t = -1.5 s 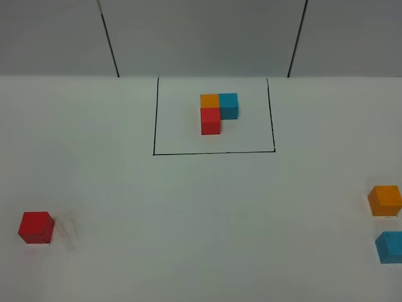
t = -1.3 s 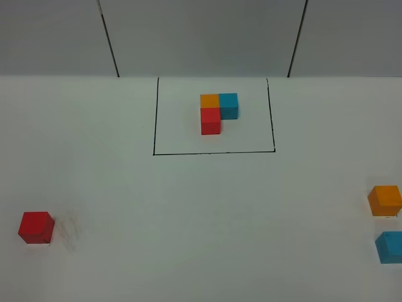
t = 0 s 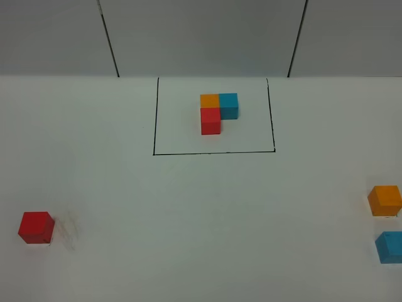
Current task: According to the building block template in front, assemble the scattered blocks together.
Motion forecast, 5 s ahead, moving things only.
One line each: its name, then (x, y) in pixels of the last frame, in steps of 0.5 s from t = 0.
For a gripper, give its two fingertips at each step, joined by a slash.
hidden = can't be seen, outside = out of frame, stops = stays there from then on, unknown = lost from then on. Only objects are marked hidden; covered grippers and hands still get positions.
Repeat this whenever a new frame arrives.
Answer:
left gripper: outside outside outside outside outside outside outside (12, 233)/(0, 236) (28, 228)/(0, 230) (39, 228)/(0, 230) (45, 229)/(2, 231)

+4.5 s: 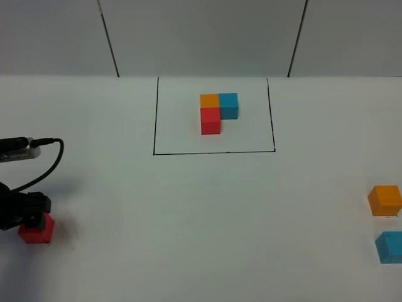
red cube: (36, 228) (36, 228) (36, 228) (35, 228) (31, 227) (32, 211) (42, 190) (73, 193) (111, 196) (137, 197) (155, 201)
left gripper: (40, 228)/(0, 230) (46, 229)/(2, 231) (50, 229)/(6, 233) (51, 230)/(11, 233) (44, 227)/(16, 229) (46, 212)/(18, 213) (58, 191)/(27, 192) (88, 194)/(58, 194) (126, 198)/(96, 196) (151, 199)/(122, 198) (169, 203)/(141, 201)

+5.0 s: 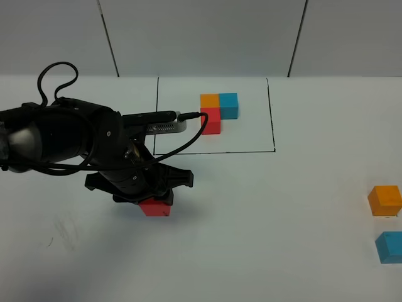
red cube: (155, 201) (155, 202) (156, 200) (157, 201) (158, 202) (160, 202) (166, 198) (176, 200) (179, 203) (182, 206) (185, 206)
left gripper: (169, 203)/(141, 201) (169, 204)/(140, 202) (170, 203)/(141, 199) (167, 208)/(147, 195) (164, 213)/(152, 191) (162, 214)/(158, 190) (169, 211)/(164, 187) (178, 212)/(175, 188) (181, 215)/(178, 192) (184, 217)/(180, 194) (188, 218)/(183, 195)

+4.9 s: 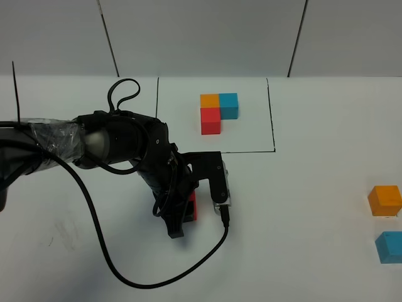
left gripper: (187, 218)/(182, 194) (190, 218)/(184, 195) (194, 223)/(181, 189) (196, 225)/(181, 188) (194, 216)/(179, 180) (186, 203)/(170, 169) (174, 196)/(153, 165) (160, 186)/(130, 163) (122, 174)/(82, 164) (40, 163)/(0, 155) (0, 186)/(0, 181)

